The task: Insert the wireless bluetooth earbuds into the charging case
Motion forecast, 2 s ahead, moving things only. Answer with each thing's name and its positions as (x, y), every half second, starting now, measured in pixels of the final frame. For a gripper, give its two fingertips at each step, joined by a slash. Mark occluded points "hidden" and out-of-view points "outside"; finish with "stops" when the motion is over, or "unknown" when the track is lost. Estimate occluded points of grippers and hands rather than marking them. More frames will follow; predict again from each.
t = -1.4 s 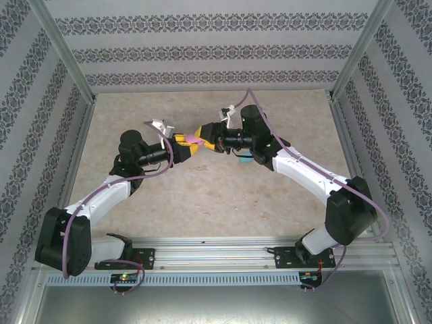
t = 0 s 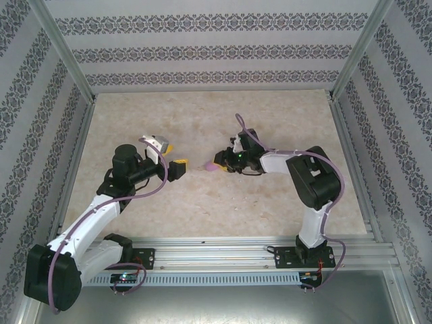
robot's left gripper: (173, 147)/(187, 160) (160, 149)/(179, 160) (125, 152)/(150, 155) (122, 160)/(146, 162) (128, 154)/(152, 155)
robot's right gripper: (213, 162)/(217, 165) (214, 165)/(223, 170) (258, 135)/(281, 139) (295, 162)/(318, 169) (293, 150)/(316, 156)

